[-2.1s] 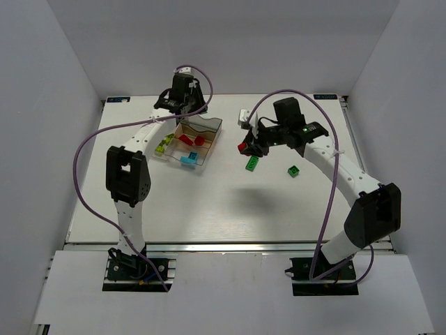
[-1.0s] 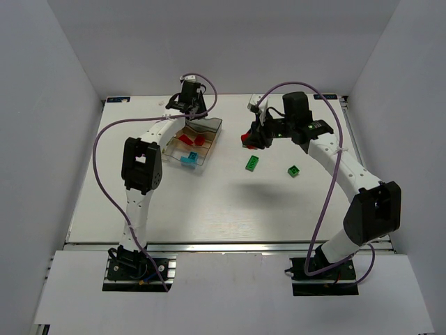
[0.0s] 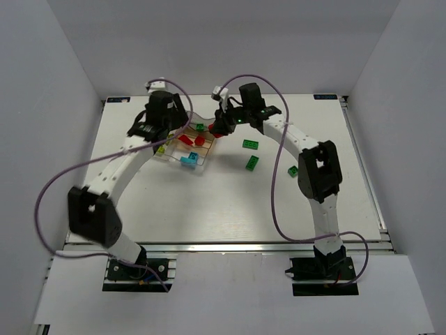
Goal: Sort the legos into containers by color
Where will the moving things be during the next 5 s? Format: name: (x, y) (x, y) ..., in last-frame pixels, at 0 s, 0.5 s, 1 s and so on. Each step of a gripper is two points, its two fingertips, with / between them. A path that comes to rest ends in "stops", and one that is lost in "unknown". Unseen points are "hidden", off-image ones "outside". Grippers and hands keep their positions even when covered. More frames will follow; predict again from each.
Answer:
red lego brick: (215, 131) (205, 129) (208, 143) stops
small square green lego brick: (293, 171) hidden hidden (293, 171) (293, 171) hidden hidden (213, 126) (210, 122) hidden (215, 127)
left gripper: (178, 127)/(187, 123) (166, 147)/(169, 158) (176, 151)/(174, 163) (188, 157)/(184, 165) (197, 156)/(192, 163) (197, 160)/(192, 166) (197, 162)/(192, 168) (194, 164)/(189, 171) (192, 168)/(187, 174) (195, 165)/(190, 170) (199, 163)/(194, 168)
right gripper: (214, 126)/(217, 135) (204, 124)/(208, 132) (200, 132)/(209, 139) (257, 120)/(266, 126) (285, 161)/(294, 168) (289, 171)/(294, 175) (266, 148)/(273, 152) (230, 130)/(236, 136) (209, 121)/(214, 128) (207, 127)/(214, 134) (235, 125)/(246, 131)

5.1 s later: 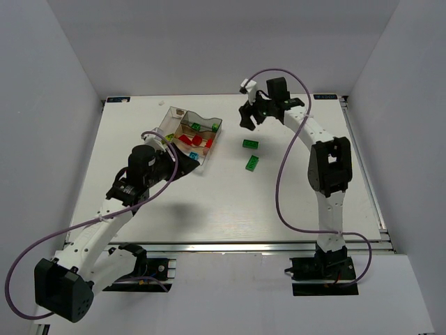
long green lego brick: (250, 144) (250, 144) (250, 144) (238, 138) (210, 122) (202, 119) (200, 128) stops
right gripper: (241, 125)/(252, 130) (243, 137)/(254, 140) (246, 146)/(255, 147) (233, 139)/(242, 140) (206, 122)/(214, 127) (200, 117)/(209, 124) (215, 121)/(228, 128) (247, 129)/(262, 133) (250, 156)/(265, 156) (245, 161)/(260, 163) (246, 159)/(254, 159)

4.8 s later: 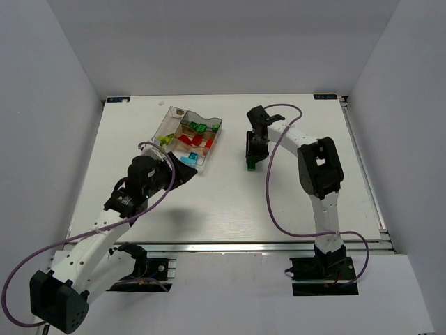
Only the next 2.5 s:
long green lego brick: (251, 163) (246, 156) (213, 111) (204, 118) (195, 123) (194, 124)
right gripper: (247, 161)/(256, 161) (241, 155)/(250, 153) (212, 108)/(217, 117) (204, 116)/(209, 123) (205, 120)/(217, 128) (244, 127)/(258, 135)

